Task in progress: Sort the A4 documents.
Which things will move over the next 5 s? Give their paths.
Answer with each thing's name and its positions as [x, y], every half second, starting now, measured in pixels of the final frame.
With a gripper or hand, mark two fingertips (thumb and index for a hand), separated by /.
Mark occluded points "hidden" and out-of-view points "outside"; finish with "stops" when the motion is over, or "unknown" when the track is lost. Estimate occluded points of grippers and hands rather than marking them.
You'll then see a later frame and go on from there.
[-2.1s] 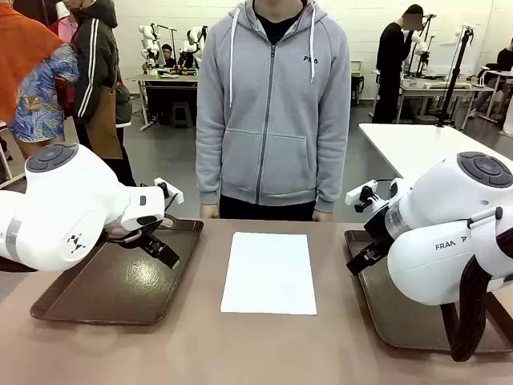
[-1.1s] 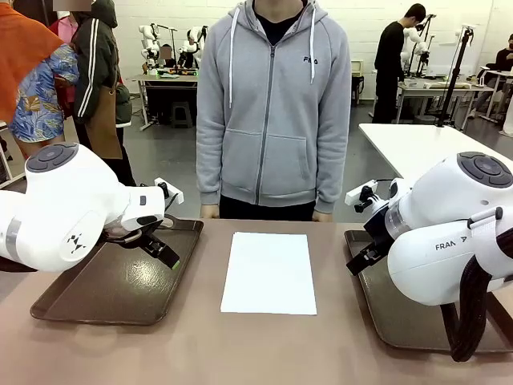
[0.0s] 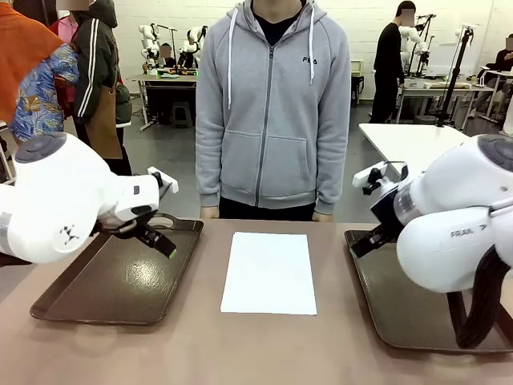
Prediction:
white A4 sheet: [269, 272] [269, 272] [269, 272] [269, 272] [269, 272] [269, 272] [269, 272] [269, 272] [268, 272] [266, 259] [268, 229]
hand on the left: [216, 220]/[210, 224] [216, 220]/[210, 224] [216, 219]/[210, 223] [216, 218]/[210, 222] [216, 217]/[210, 221] [216, 217]/[210, 221] [217, 217]/[212, 221] [234, 225]/[220, 229] [244, 239]/[225, 242] [235, 231]/[226, 229] [236, 207]/[228, 209]
hand on the right: [313, 221]/[320, 226] [313, 221]/[320, 226] [313, 221]/[319, 226] [312, 221]/[318, 226] [311, 221]/[317, 225] [311, 221]/[317, 225] [312, 221]/[318, 225] [313, 221]/[320, 225] [318, 221]/[324, 225] [315, 216]/[318, 221] [305, 200]/[303, 210]
robot's left gripper: [171, 253]/[144, 236] [149, 226]/[123, 216] [106, 203]/[80, 195] [82, 192]/[57, 184] [68, 199]/[47, 193] [70, 201]/[51, 196] stops
robot's right gripper: [384, 233]/[355, 250] [428, 193]/[398, 206] [474, 183]/[449, 191] [477, 194]/[454, 200] [473, 197]/[449, 204] [475, 201]/[450, 208] stops

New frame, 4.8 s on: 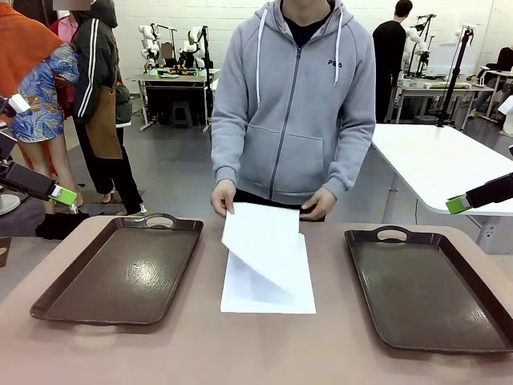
white A4 sheet: [264, 241] [275, 210] [282, 202] [283, 199] [285, 194] [288, 189] [285, 187] [282, 188] [278, 188] stops
hand on the left: [232, 213]/[225, 216] [242, 197]/[232, 198] [247, 192]/[238, 194] [249, 188]/[241, 193] [204, 195]/[188, 206] [165, 205]/[143, 218] [162, 207]/[140, 219] stops
hand on the right: [302, 208]/[300, 217] [309, 188]/[308, 199] [308, 186]/[312, 195] [304, 189]/[315, 193] [307, 187]/[319, 190] [312, 183]/[323, 186] [308, 181]/[321, 185] [303, 180]/[316, 184] [298, 180]/[311, 183] stops
robot's left gripper: [71, 200]/[52, 197] [71, 200]/[52, 197] [71, 200]/[52, 197] [71, 200]/[52, 197] [71, 200]/[52, 197] [71, 200]/[52, 197] [71, 200]/[52, 197] [71, 200]/[52, 197] [101, 204]/[81, 205] [157, 188]/[137, 205] [196, 179]/[178, 202]

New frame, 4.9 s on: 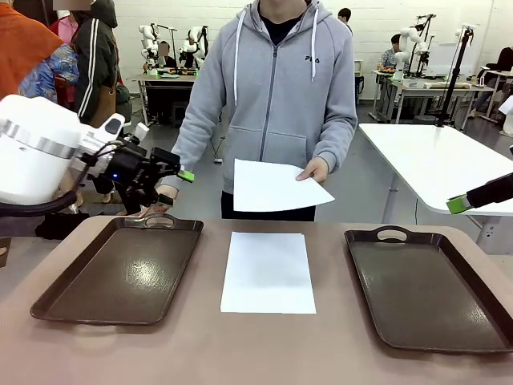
robot's left gripper: [192, 180]/[174, 202] [210, 172]/[193, 195] [235, 173]/[221, 198] [245, 165]/[234, 193] [251, 162]/[242, 191] [256, 162]/[249, 190] [260, 168]/[257, 183] [255, 174]/[254, 178] [254, 175]/[254, 176] stops

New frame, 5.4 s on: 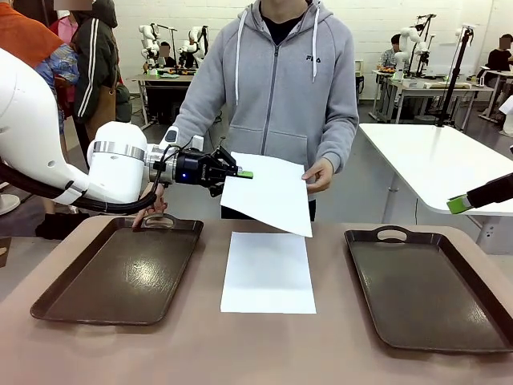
white A4 sheet: [268, 191] [257, 205] [203, 193] [158, 210] [151, 227] [150, 241] [138, 256] [129, 261] [131, 265] [139, 267] [141, 265]
hand on the left: [151, 210]/[132, 227] [151, 210]/[133, 227] [152, 209]/[134, 226] [168, 206]/[154, 217] [218, 202]/[213, 206] [193, 202]/[182, 204] [156, 201]/[137, 205] [154, 203]/[137, 213] stops
hand on the right: [302, 178]/[303, 188] [309, 180]/[309, 187] [307, 211]/[315, 214] [314, 213]/[320, 215] [311, 218]/[316, 221] stops
robot's left gripper: [252, 177]/[252, 177] [248, 186]/[248, 186] [199, 170]/[199, 170] [157, 188]/[157, 189] [150, 206]/[150, 206] [146, 222]/[146, 222] [130, 238]/[130, 239] [116, 247]/[116, 247] [114, 252]/[114, 252] [126, 255]/[125, 256] [131, 252]/[124, 256]

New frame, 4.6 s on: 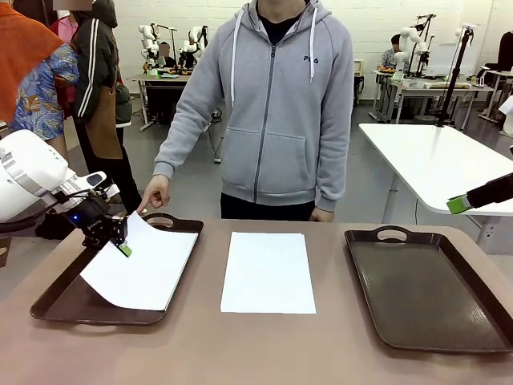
hand on the left: [153, 203]/[135, 215] [153, 203]/[135, 215] [153, 201]/[135, 216] outside outside outside outside [261, 173]/[267, 185] [247, 206]/[249, 215] [242, 231]/[232, 242] [241, 234]/[231, 241]
hand on the right: [310, 220]/[317, 223] [309, 220]/[316, 223] [309, 219]/[316, 223] [310, 219]/[316, 223] [310, 220]/[316, 224] [310, 220]/[316, 223] [309, 219]/[316, 222] [301, 213]/[306, 218] [307, 233]/[320, 242] [306, 233]/[319, 244] [303, 234]/[312, 241]
robot's left gripper: [127, 255]/[127, 255] [133, 251]/[122, 257] [126, 248]/[102, 258] [118, 238]/[89, 248] [120, 237]/[90, 248] [120, 237]/[90, 248] [128, 236]/[99, 245] [157, 194]/[131, 196] [115, 163]/[103, 158] [99, 158]/[86, 154] [100, 164]/[86, 160]

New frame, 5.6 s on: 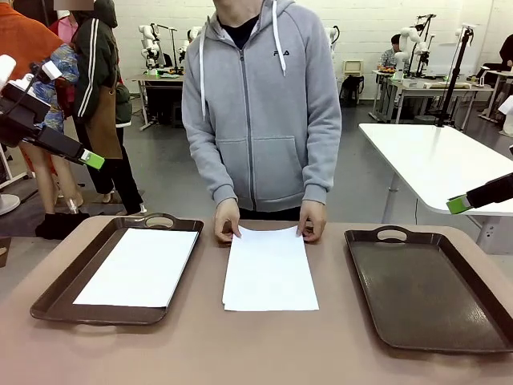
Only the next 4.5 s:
white A4 sheet: [270, 269] [269, 267] [268, 265] [266, 258] [259, 229] [252, 201] [261, 183] [271, 177] [277, 181] [281, 181]
hand on the left: [240, 237]/[230, 240] [238, 235]/[229, 238] [236, 234]/[228, 236] [233, 229]/[225, 231] [226, 212]/[217, 213] [219, 195]/[209, 196] [239, 180]/[236, 185] [252, 173]/[249, 179] stops
hand on the right: [298, 235]/[305, 238] [295, 233]/[303, 234] [292, 231]/[301, 230] [289, 225]/[298, 225] [287, 205]/[293, 214] [285, 185]/[289, 203] [296, 176]/[293, 190] [305, 175]/[301, 185] [307, 181]/[311, 187] [307, 180]/[314, 184]

